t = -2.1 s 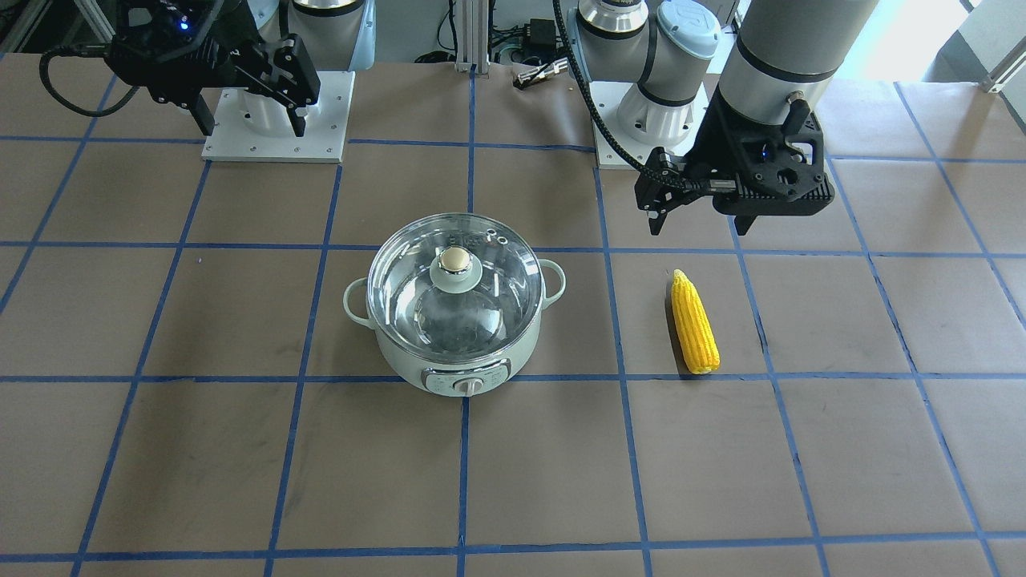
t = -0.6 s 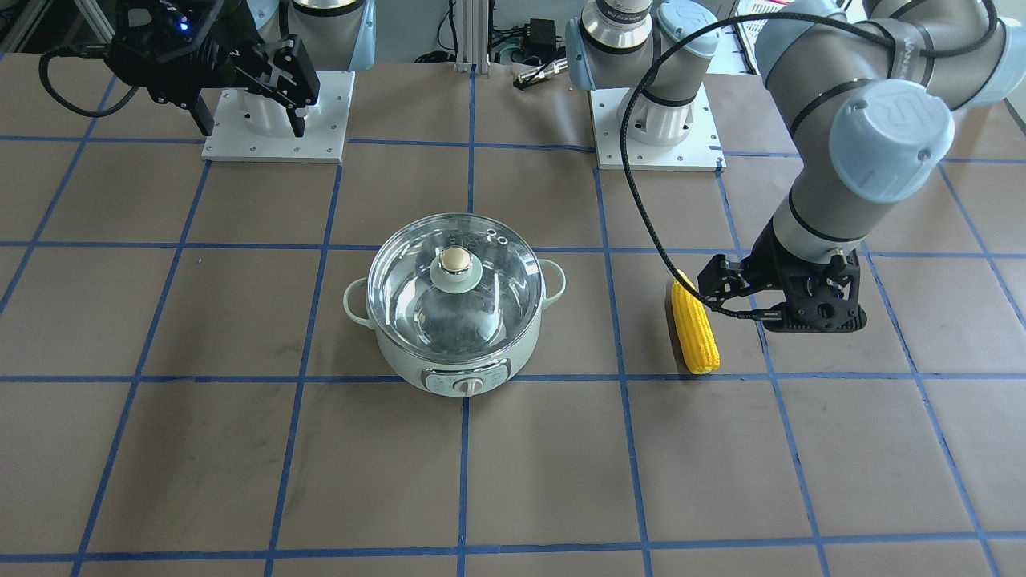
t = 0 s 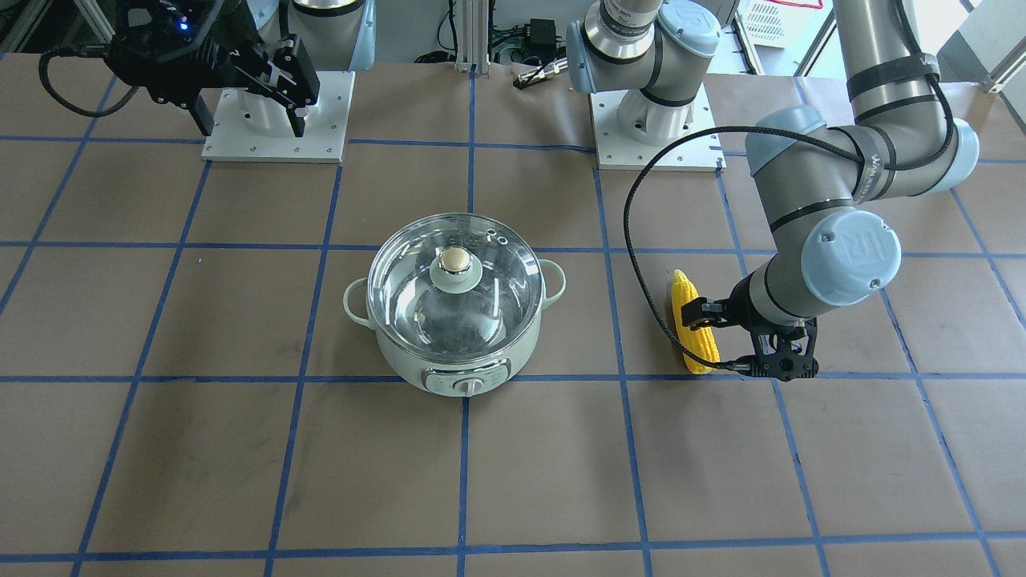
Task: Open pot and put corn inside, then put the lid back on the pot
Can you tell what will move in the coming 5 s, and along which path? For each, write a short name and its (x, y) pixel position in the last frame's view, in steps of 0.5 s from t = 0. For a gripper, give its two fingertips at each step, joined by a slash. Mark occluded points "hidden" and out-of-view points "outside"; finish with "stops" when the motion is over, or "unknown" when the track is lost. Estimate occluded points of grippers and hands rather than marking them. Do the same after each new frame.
yellow corn cob: (694, 322) (694, 322) (694, 322) (694, 322) (693, 322) (701, 313) (721, 289) (737, 267) (730, 257) (695, 260) (661, 259)
glass pot lid with knob: (455, 284) (455, 284) (455, 284) (455, 284) (455, 284) (455, 284) (455, 284) (455, 284) (455, 284) (455, 284) (430, 272)
robot's left gripper: (755, 324)/(695, 324) (756, 334)/(703, 338) (746, 335)/(696, 342) (726, 339)/(678, 345) (719, 339)/(676, 345) (710, 335)/(686, 341) (758, 293)/(731, 299) (784, 265)/(762, 270) (744, 268)/(720, 271) (712, 270)/(688, 271) (672, 266)/(648, 265)
robot's right gripper: (299, 138)/(214, 135) (299, 138)/(214, 135) (299, 138)/(214, 135) (299, 138)/(214, 135) (302, 143)/(218, 140) (345, 212)/(264, 207) (461, 276)/(390, 270) (483, 283)/(417, 276) (480, 278)/(416, 271) (484, 275)/(429, 271) (471, 276)/(437, 275)

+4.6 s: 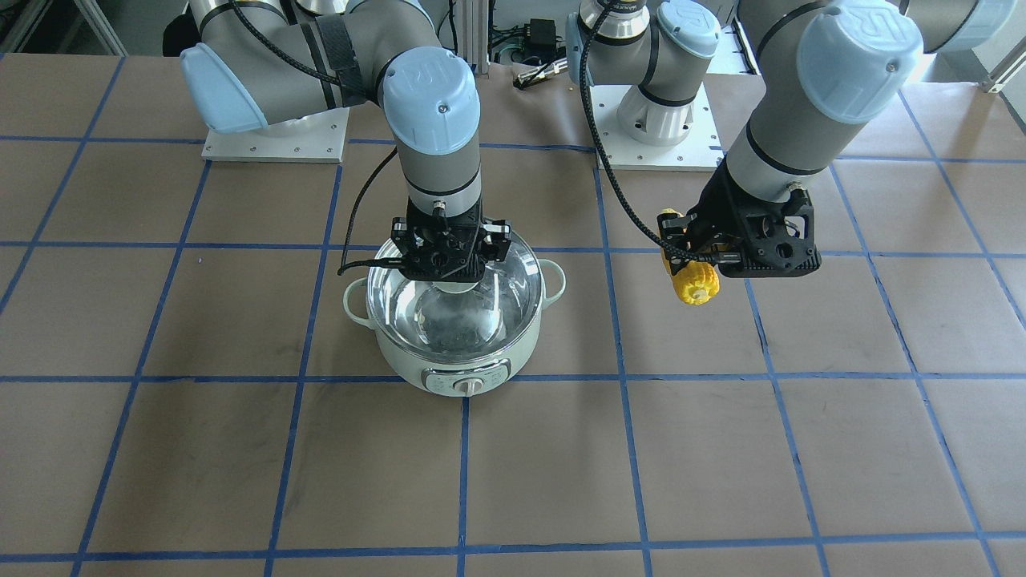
yellow corn cob: (686, 261) (653, 258) (619, 254) (580, 256) (529, 271) (478, 285) (459, 295) (456, 303) stops
glass pot lid with knob: (455, 284) (422, 268) (388, 251) (353, 233) (316, 212) (278, 190) (265, 182) (267, 182) (296, 199) (357, 237) (419, 275)
robot's left gripper: (700, 269)/(676, 270) (663, 263)/(638, 263) (631, 262)/(607, 260) (591, 259)/(568, 259) (510, 269)/(487, 267) (471, 288)/(449, 286) (471, 300)/(448, 298) (507, 300)/(446, 297) (561, 298)/(495, 294) (663, 310)/(594, 312) (766, 275)/(691, 276)
robot's right gripper: (480, 275)/(432, 273) (471, 276)/(437, 275) (449, 259)/(412, 258) (354, 201)/(311, 199) (285, 162)/(241, 161) (284, 158)/(240, 157) (284, 157)/(240, 156) (284, 156)/(241, 156) (294, 159)/(251, 158) (389, 221)/(349, 221) (461, 271)/(424, 270)

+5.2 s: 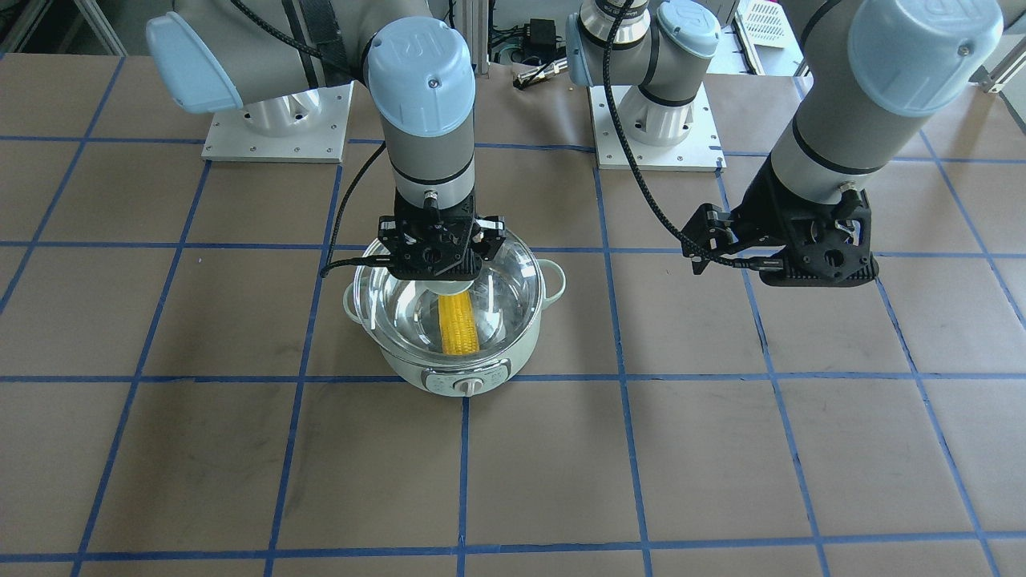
robot's left gripper: (775, 268)/(698, 269) (776, 265)/(699, 266) (773, 264)/(696, 264) (775, 246)/(696, 247) (763, 243)/(686, 245) (760, 245)/(684, 247) stops
robot's right gripper: (464, 275)/(428, 275) (463, 275)/(428, 275) (467, 274)/(432, 276) (471, 274)/(436, 276) (473, 275)/(439, 277) (473, 273)/(438, 276) (475, 271)/(440, 273) (477, 270)/(443, 273) (477, 271)/(443, 275) (477, 270)/(435, 274) (488, 266)/(424, 274)

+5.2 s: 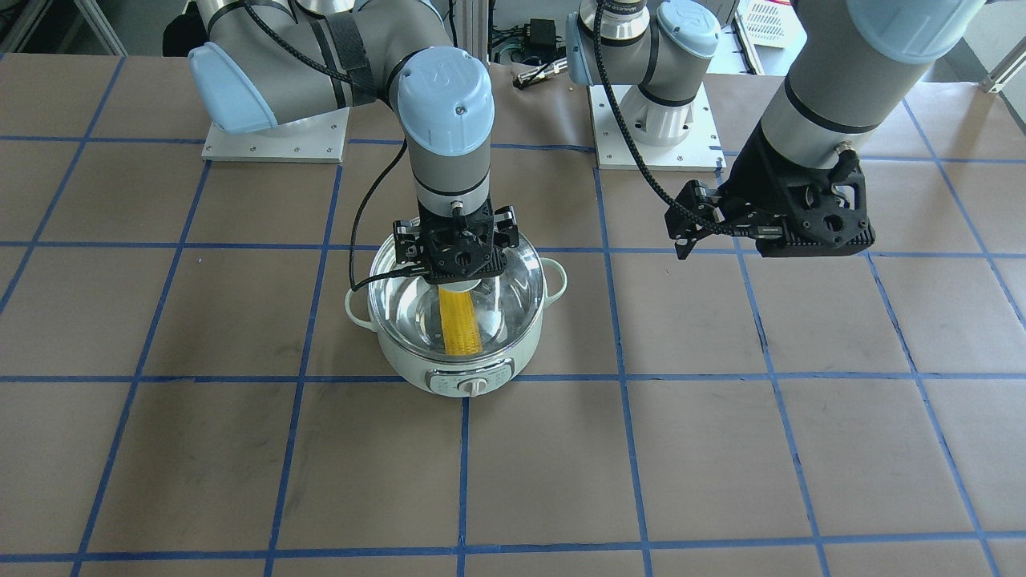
robot's right gripper: (489, 266)/(424, 274) (481, 269)/(430, 275) (423, 247)/(348, 249) (306, 194)/(224, 187) (299, 178)/(216, 172) (301, 175)/(217, 170) stops

